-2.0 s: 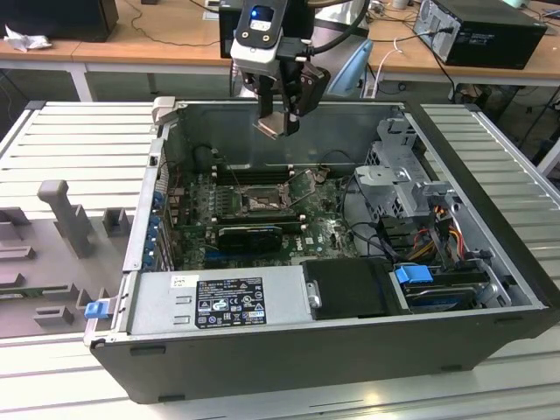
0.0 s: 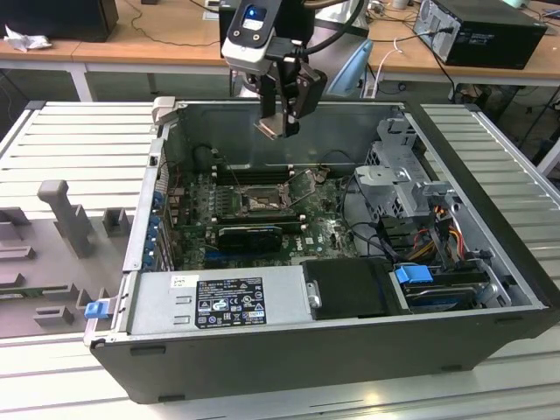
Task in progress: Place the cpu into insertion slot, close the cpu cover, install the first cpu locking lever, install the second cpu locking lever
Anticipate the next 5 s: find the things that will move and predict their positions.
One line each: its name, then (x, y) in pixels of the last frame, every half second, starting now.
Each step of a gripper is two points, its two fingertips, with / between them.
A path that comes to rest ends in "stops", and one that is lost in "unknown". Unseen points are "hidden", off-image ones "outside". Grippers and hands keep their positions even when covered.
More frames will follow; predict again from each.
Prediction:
gripper: (287, 147)/(268, 130) (287, 148)/(269, 130) (287, 148)/(270, 131) (287, 149)/(271, 131) (286, 149)/(272, 131) (286, 150)/(273, 131) (286, 150)/(273, 131) (285, 151)/(275, 132) (284, 153)/(276, 134) (283, 156)/(276, 137) (282, 160)/(276, 141)

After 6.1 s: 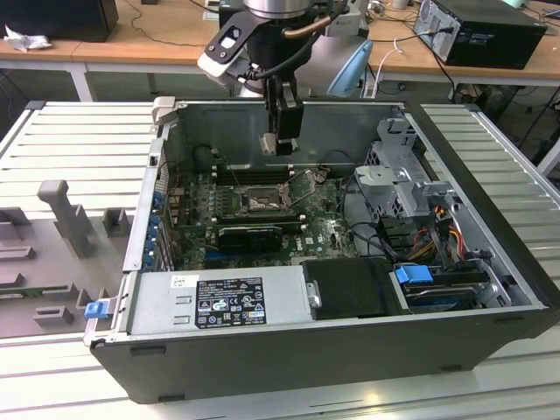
silver CPU chip: (279, 144) (279, 145) (279, 147) (278, 148) (278, 150) (277, 153) (276, 156) (275, 159) (274, 163) (273, 167) (273, 171)
gripper: (282, 167)/(275, 147) (282, 168)/(275, 148) (281, 169)/(275, 150) (281, 171)/(275, 151) (280, 173)/(274, 154) (278, 179)/(273, 159) (275, 181)/(273, 161) (274, 182)/(273, 162) (274, 187)/(272, 167) (274, 191)/(272, 171) (272, 196)/(272, 176)

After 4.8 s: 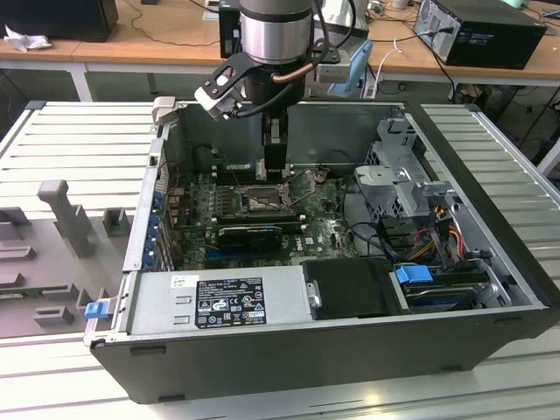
silver CPU chip: (273, 170) (272, 174) (272, 177) (272, 179) (271, 184) (271, 186) (271, 188) stops
gripper: (273, 193)/(272, 173) (273, 199)/(270, 180) (273, 200)/(270, 181) (273, 204)/(270, 184) (272, 207)/(269, 188) (272, 209)/(269, 189) (272, 211)/(269, 191) (271, 214)/(269, 194) stops

